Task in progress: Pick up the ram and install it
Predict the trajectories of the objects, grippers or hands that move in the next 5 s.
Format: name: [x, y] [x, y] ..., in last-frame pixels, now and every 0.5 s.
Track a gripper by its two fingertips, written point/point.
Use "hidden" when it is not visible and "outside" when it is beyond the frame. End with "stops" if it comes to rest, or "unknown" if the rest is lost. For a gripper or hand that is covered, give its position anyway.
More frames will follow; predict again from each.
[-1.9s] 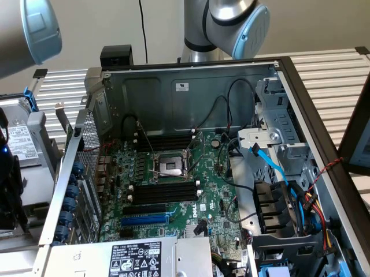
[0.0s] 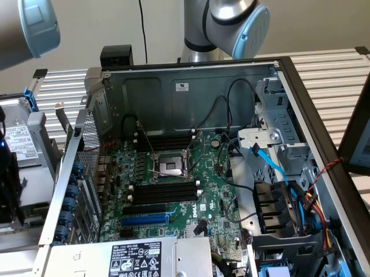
green RAM stick: [13, 223] [11, 216] [9, 209] [7, 199] [5, 189] [4, 179] [4, 169] [3, 159] [2, 150] [2, 147] [2, 145]
black robot gripper: [21, 223]/[23, 218] [15, 216]/[17, 212] [9, 209]/[12, 206] [4, 200]/[7, 197] [1, 194]/[4, 191] outside outside outside outside outside outside

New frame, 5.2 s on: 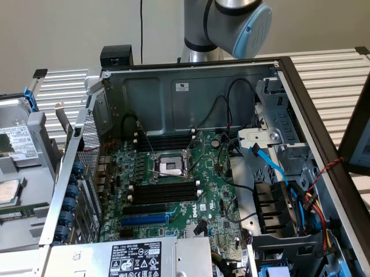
green RAM stick: [2, 144] [4, 140] [5, 136] [7, 131] [15, 129] [26, 127] [37, 124] [51, 123] [66, 122] [81, 120] [96, 119]
black robot gripper: outside outside outside [8, 130]/[11, 127] [17, 129]/[20, 125] [33, 126]/[35, 123] [48, 124]/[50, 121] [63, 122]/[65, 119] [78, 121]/[80, 117] [93, 120]/[95, 116] [109, 118]/[110, 115]

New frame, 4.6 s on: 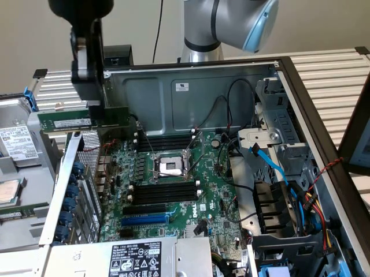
green RAM stick: [84, 120] [99, 118] [114, 117] [128, 115] [137, 112] [144, 109] [150, 106] [153, 100] [154, 105] [155, 110] [156, 115]
black robot gripper: [97, 119]/[98, 116] [112, 118]/[113, 115] [127, 117]/[128, 113] [142, 115]/[143, 112] [151, 112]/[151, 108] [158, 108]/[158, 105] [164, 105]/[164, 101] [167, 99]/[167, 96] [168, 104]/[168, 100] [168, 109]/[168, 106] [168, 115]/[168, 111]

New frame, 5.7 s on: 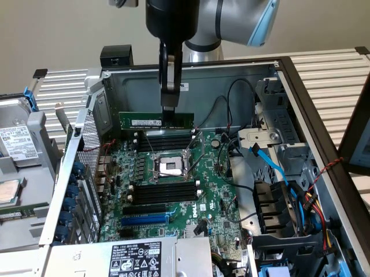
green RAM stick: [157, 121] [157, 126] [158, 131] [159, 137] [159, 141] [160, 147] [161, 152] [163, 156] [164, 160] [164, 165] [164, 169]
black robot gripper: [168, 122]/[168, 118] [169, 127]/[169, 124] [169, 133]/[169, 129] [169, 138]/[170, 135] [170, 143]/[171, 140] [172, 148]/[172, 144] [174, 153]/[174, 149] [176, 157]/[176, 153] [176, 161]/[176, 157] [176, 165]/[176, 162] [177, 169]/[177, 166]

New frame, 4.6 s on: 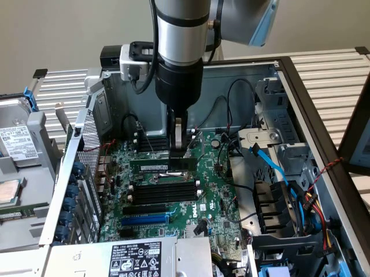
green RAM stick: [164, 166] [164, 169] [165, 173] [166, 177] [166, 180] [165, 182] [165, 184] [164, 185] stops
black robot gripper: [176, 166]/[176, 163] [177, 170]/[177, 167] [177, 174]/[177, 171] [178, 178]/[178, 174] [178, 180]/[178, 177] [178, 182]/[178, 179] [178, 184]/[178, 180] [177, 185]/[177, 182] stops

